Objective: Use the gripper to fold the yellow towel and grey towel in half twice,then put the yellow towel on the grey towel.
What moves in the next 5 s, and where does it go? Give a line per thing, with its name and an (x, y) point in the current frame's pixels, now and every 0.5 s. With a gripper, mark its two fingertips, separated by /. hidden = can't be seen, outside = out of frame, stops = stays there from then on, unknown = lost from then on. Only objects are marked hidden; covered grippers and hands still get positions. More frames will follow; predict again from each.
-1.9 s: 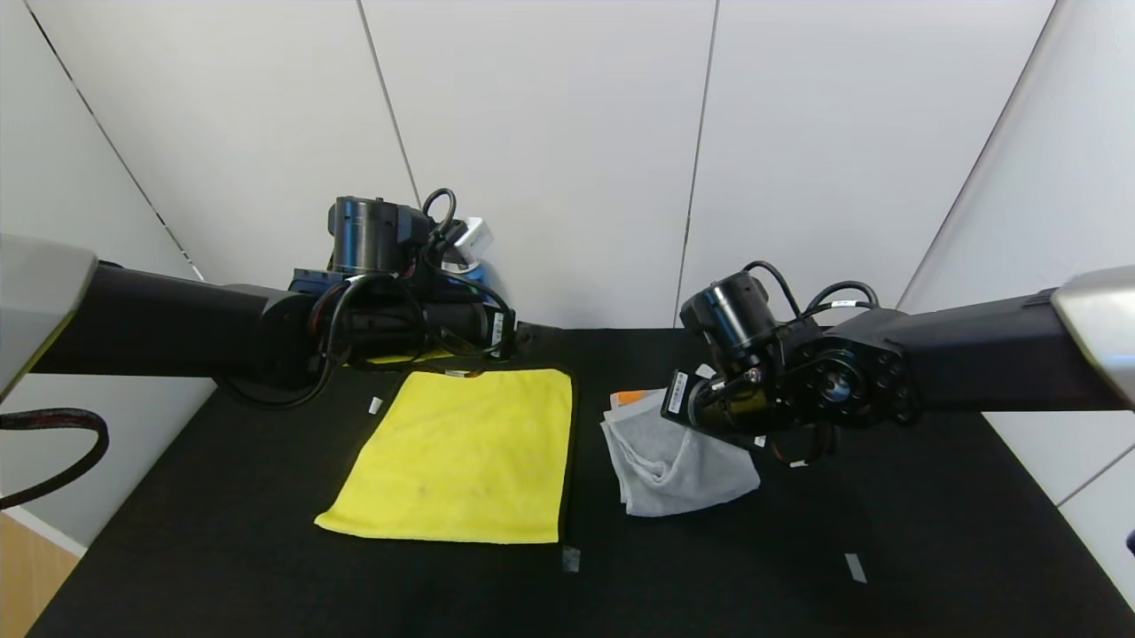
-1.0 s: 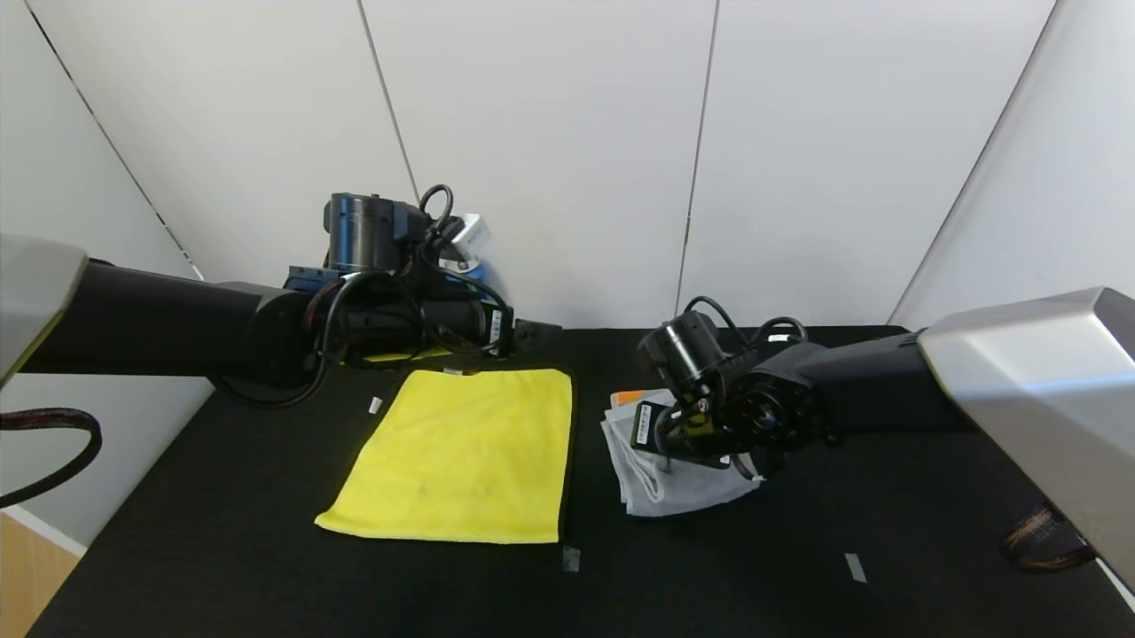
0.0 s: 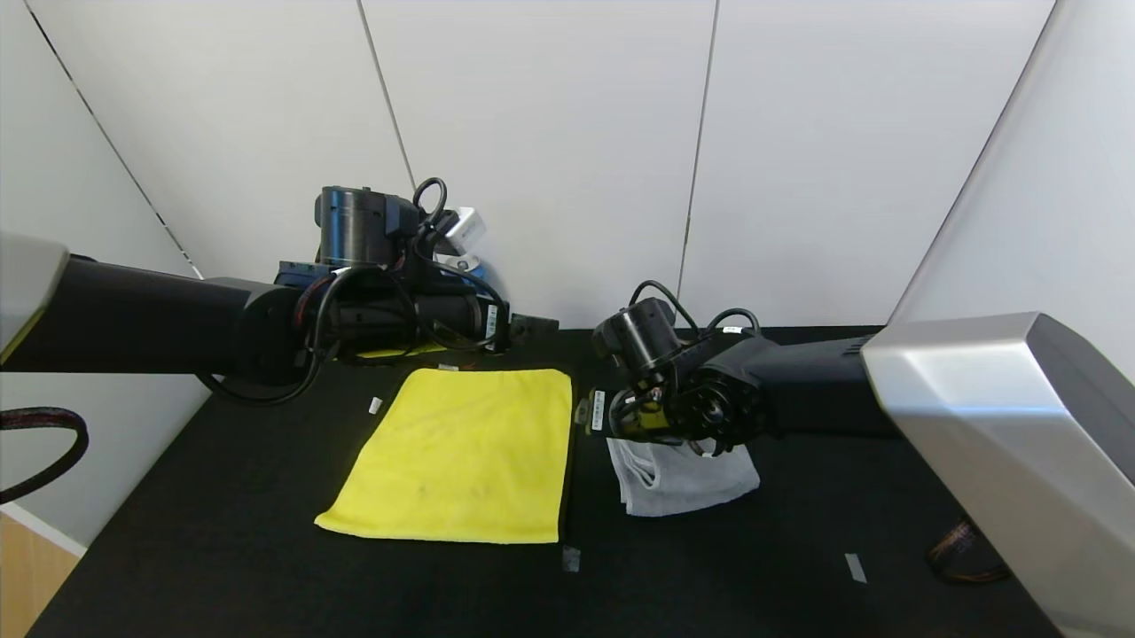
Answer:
robot's left gripper: (492, 310)/(554, 325) (490, 308)/(552, 322) (483, 304)/(546, 317) (410, 297)/(474, 304) (305, 352)/(370, 361) (282, 435)/(347, 443) (283, 478)/(346, 487) (300, 491)/(359, 502) (306, 505)/(363, 517) (305, 517)/(361, 528) (310, 522)/(366, 534)
robot's right gripper: (584, 416)/(646, 425) (557, 434)/(626, 439) (548, 418)/(622, 423) (516, 395)/(593, 400) (492, 420)/(571, 420) (503, 437)/(580, 438) (510, 455)/(585, 457) (509, 472)/(584, 473) (509, 476)/(583, 479) stops

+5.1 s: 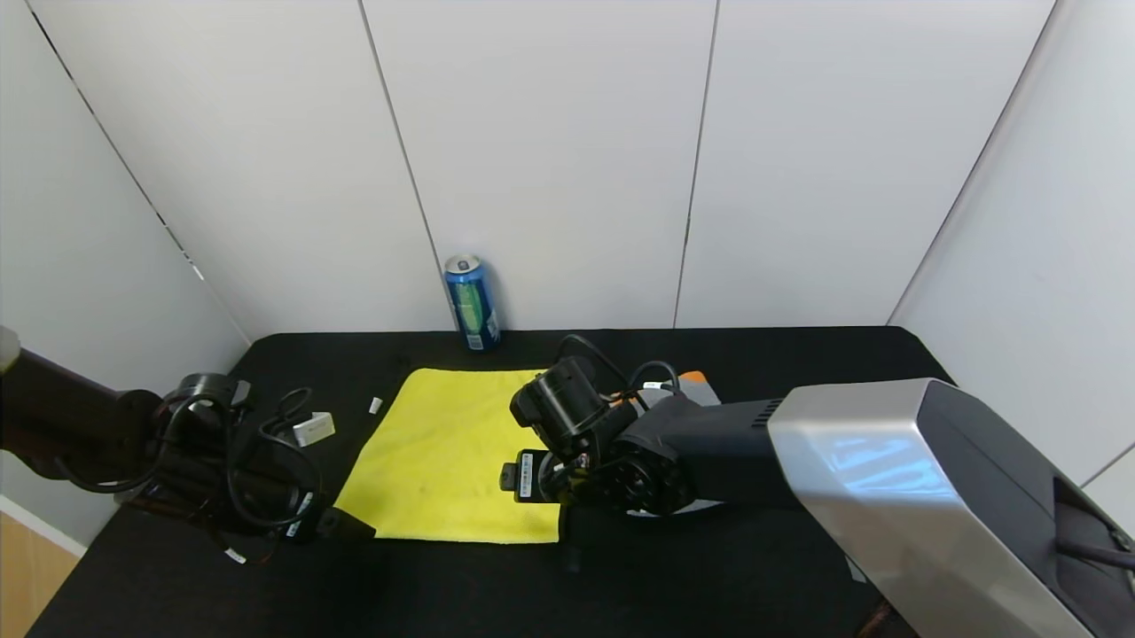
yellow towel: (461, 459) (461, 459) (461, 459) (461, 459) (461, 459) (461, 459) (461, 459) (461, 459) (460, 456) (452, 461) (441, 479)
robot's left gripper: (310, 522)/(366, 534) (317, 523)/(371, 533) (334, 520)/(360, 525) (346, 524)/(349, 524) (344, 521)/(348, 521) (344, 519)/(347, 520) (343, 518)/(347, 519) (343, 518)/(346, 518) (342, 517)/(346, 518) (342, 517)/(346, 518) (325, 505)/(328, 506)
robot's right gripper: (509, 479)/(584, 483) (510, 481)/(584, 485) (510, 482)/(584, 486) (510, 484)/(584, 487) (504, 498)/(579, 500) (499, 513)/(575, 513) (511, 518)/(555, 518) (530, 520)/(535, 520) (532, 522)/(537, 522) (532, 522)/(537, 522) (541, 520)/(547, 520)

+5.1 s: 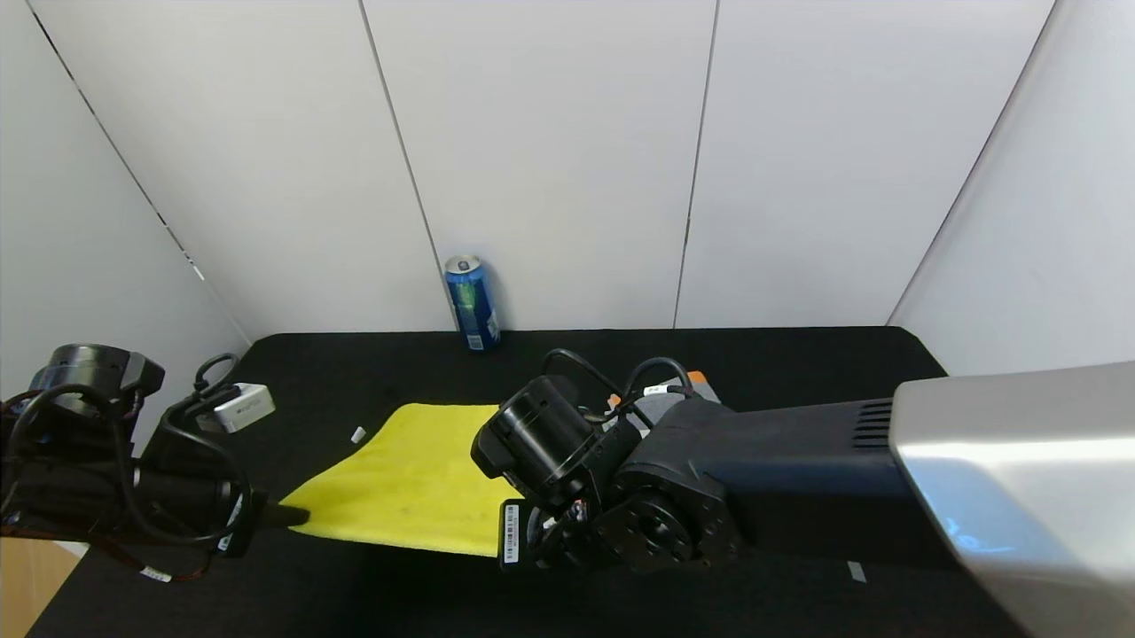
yellow towel: (440, 482) (435, 490) (442, 471) (450, 462) (458, 460) (465, 459) stops
robot's left gripper: (316, 506)/(320, 507) (290, 524)/(294, 526) (306, 491)/(310, 492) (334, 463)/(338, 464) (361, 448)/(364, 449) (359, 437)/(386, 443) (353, 423)/(396, 431) (341, 418)/(392, 426) (324, 416)/(379, 424) (320, 416)/(377, 424) (314, 417)/(371, 425)
robot's right gripper: (539, 523)/(545, 523) (547, 545)/(554, 545) (552, 498)/(559, 498) (547, 472)/(553, 472) (555, 461)/(561, 462) (543, 441)/(575, 445) (540, 427)/(594, 435) (539, 424)/(601, 434) (533, 445)/(600, 454) (529, 457)/(597, 465) (525, 465)/(591, 472)

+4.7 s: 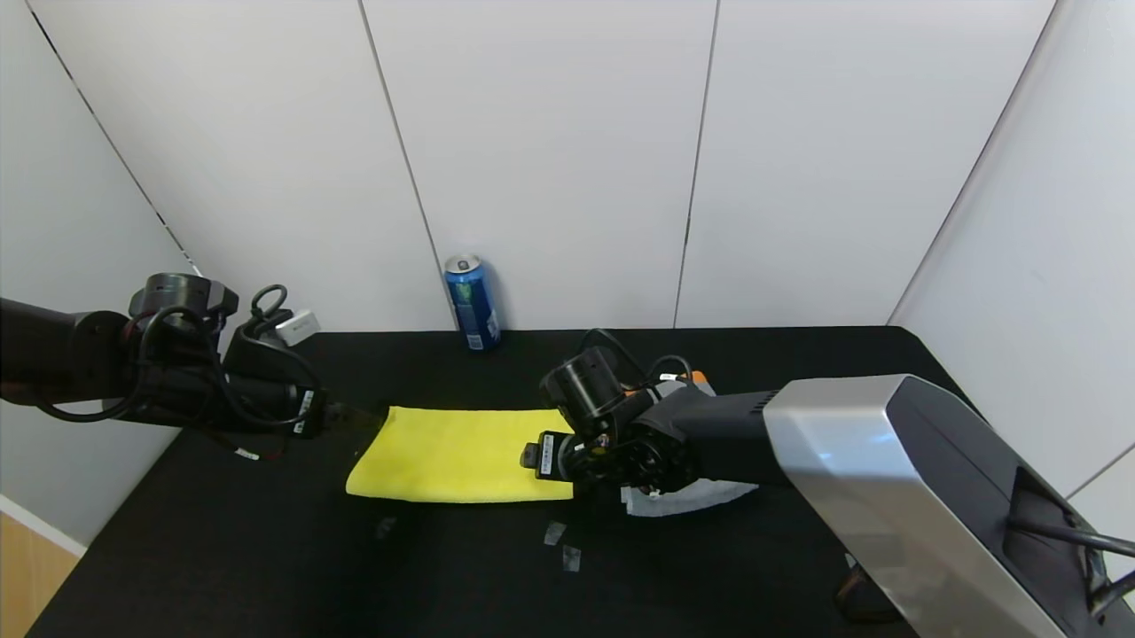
yellow towel: (468, 455) (467, 456) (467, 457) (467, 455) (476, 452) (493, 451) (513, 452) (499, 456) (486, 459) (476, 461) (471, 463)
robot's right gripper: (528, 461)/(596, 469) (534, 469)/(579, 473) (555, 473)/(559, 474) (555, 471)/(559, 471) (566, 456)/(571, 456) (597, 450)/(601, 450) (612, 436)/(616, 437) (568, 418)/(572, 418) (519, 432)/(524, 432) (488, 451)/(493, 451) (454, 472)/(459, 471)

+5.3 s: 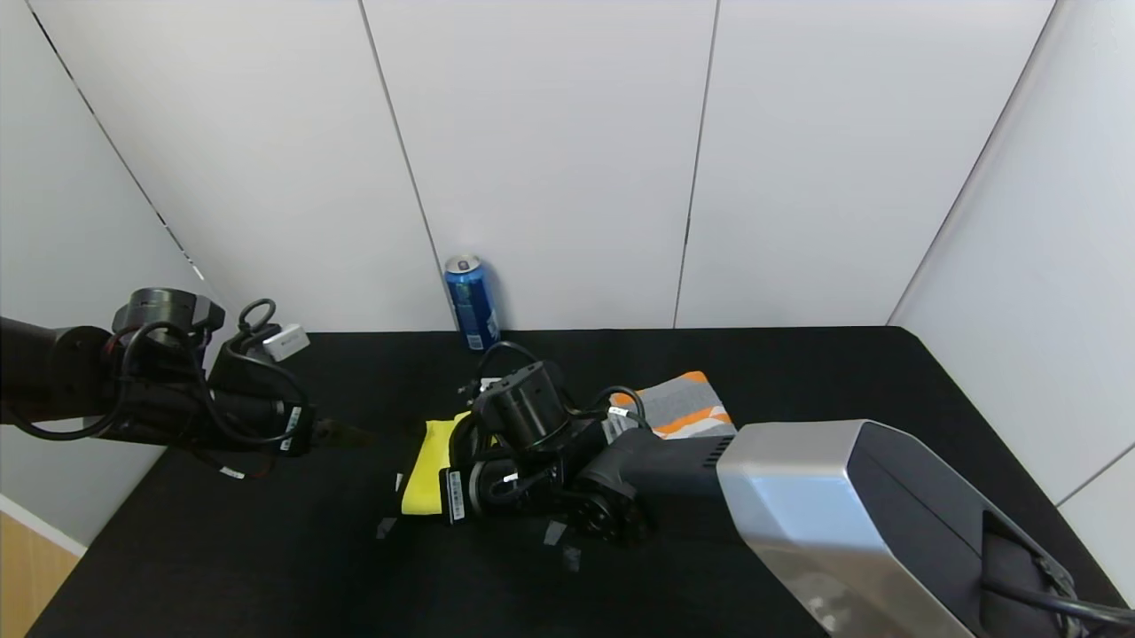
robot's left gripper: (307, 433)/(365, 441) (307, 436)/(366, 444) (308, 438)/(366, 446) (307, 438)/(366, 446) (307, 437)/(365, 445) (306, 436)/(365, 444) (306, 437)/(364, 445) (311, 427)/(369, 435) (346, 402)/(405, 408) (374, 428)/(432, 414) (374, 471)/(433, 451)
robot's right gripper: (450, 491)/(455, 490) (437, 506)/(449, 503) (407, 505)/(457, 492) (379, 498)/(447, 478) (367, 480)/(444, 455) (366, 483)/(443, 445) (378, 481)/(448, 428) (409, 431)/(479, 383) (475, 399)/(548, 379) (486, 423)/(560, 424) (479, 435)/(548, 443)

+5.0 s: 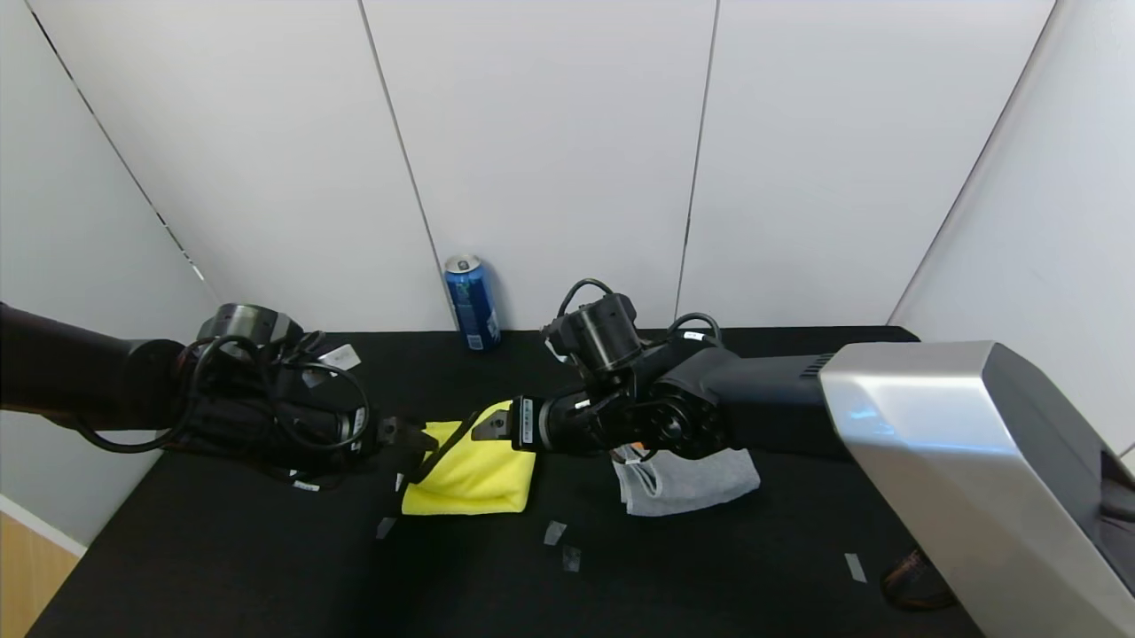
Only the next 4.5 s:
robot's left gripper: (374, 471)/(433, 451) (377, 493)/(436, 473) (378, 502)/(437, 482) (384, 504)/(442, 485) (390, 501)/(447, 483) (396, 494)/(451, 476) (411, 490)/(437, 482) (422, 488)/(425, 487) (430, 494)/(434, 493) (433, 494)/(437, 493)
robot's right gripper: (479, 435)/(548, 443) (478, 442)/(544, 450) (476, 449)/(540, 456) (481, 459)/(543, 463) (481, 461)/(542, 465) (481, 462)/(542, 465) (480, 462)/(541, 465) (477, 464)/(538, 465) (474, 467)/(534, 467) (487, 469)/(523, 469)

